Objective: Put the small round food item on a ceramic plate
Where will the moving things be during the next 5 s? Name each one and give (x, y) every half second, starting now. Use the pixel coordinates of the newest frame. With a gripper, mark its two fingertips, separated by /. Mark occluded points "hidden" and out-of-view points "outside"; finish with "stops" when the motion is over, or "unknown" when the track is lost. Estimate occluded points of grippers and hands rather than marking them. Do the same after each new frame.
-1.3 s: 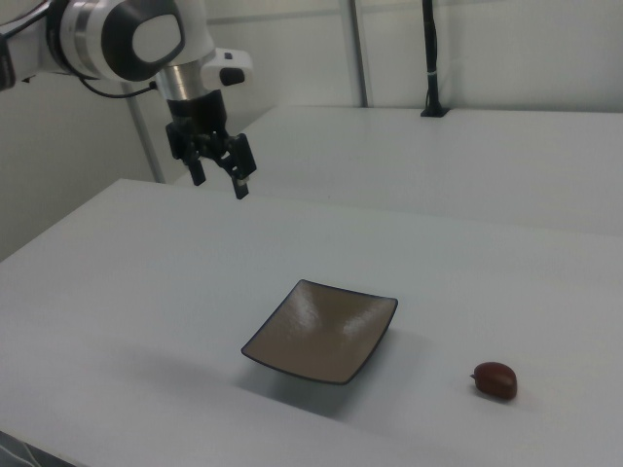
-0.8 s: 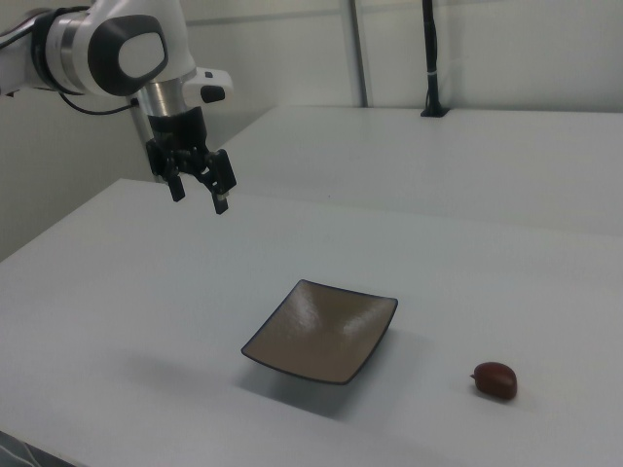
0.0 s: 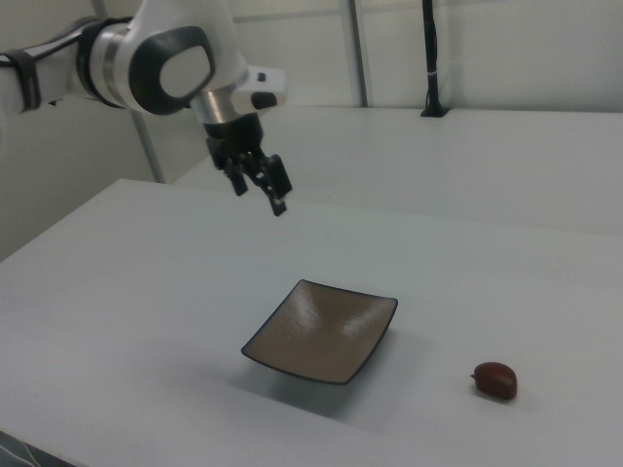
small dark red fruit: (494, 380) (494, 380) (494, 380) (494, 380) (494, 380) (498, 381) (476, 368) (425, 339) (374, 309) (342, 308) (320, 319)
gripper: (278, 213)/(243, 196) (351, 239)/(327, 209) (417, 290)/(413, 244) (468, 365)/(470, 316) (494, 395)/(496, 346) (508, 399)/(507, 365) (516, 383)/(516, 377) (482, 350)/(481, 344) (391, 310)/(389, 306) (365, 312)/(356, 293) (352, 291)/(331, 265)

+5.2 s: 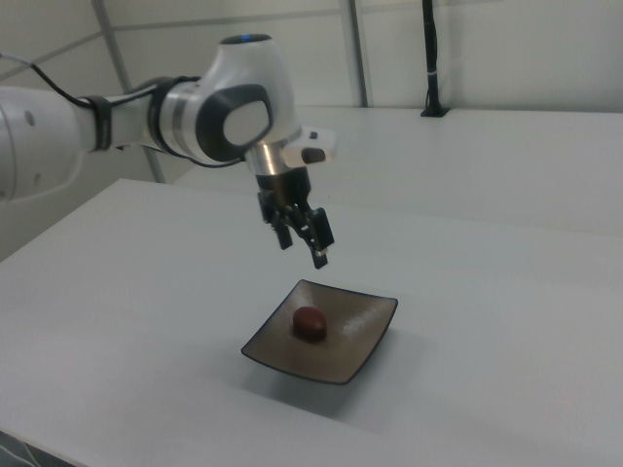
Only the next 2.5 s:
gripper: (324, 268)/(292, 251) (259, 245)/(216, 239) (247, 244)/(207, 236) stops

